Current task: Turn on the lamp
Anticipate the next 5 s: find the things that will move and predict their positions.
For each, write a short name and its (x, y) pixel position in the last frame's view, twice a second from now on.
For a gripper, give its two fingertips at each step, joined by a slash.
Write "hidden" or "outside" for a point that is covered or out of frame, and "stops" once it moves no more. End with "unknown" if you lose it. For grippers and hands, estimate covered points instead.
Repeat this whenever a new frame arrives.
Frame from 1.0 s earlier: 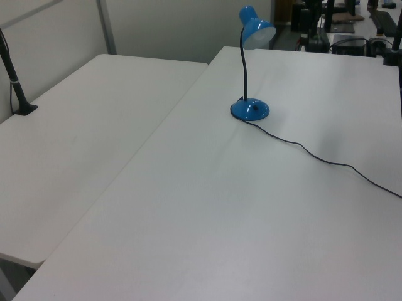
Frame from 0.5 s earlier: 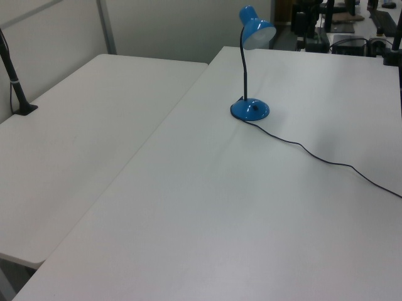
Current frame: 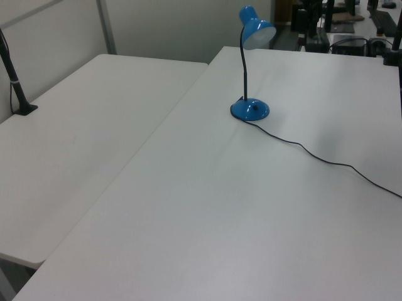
gripper: (312, 35)/(302, 45) (307, 43)/(303, 45) (288, 43)/(287, 43) (275, 72)/(275, 72) (268, 96)/(268, 97) (263, 105)/(263, 105) (254, 104)/(254, 104) (252, 105)/(252, 105) (250, 105)/(250, 105) (249, 97)/(248, 97) (254, 100)/(254, 100)

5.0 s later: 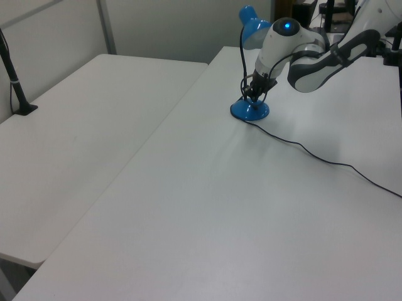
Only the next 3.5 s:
gripper: (254, 100)/(253, 100) (255, 104)/(255, 104) (255, 104)/(255, 104) (255, 104)/(255, 105) (258, 96)/(258, 96) (284, 94)/(284, 94) (307, 60)/(301, 66) (314, 42)/(305, 52)

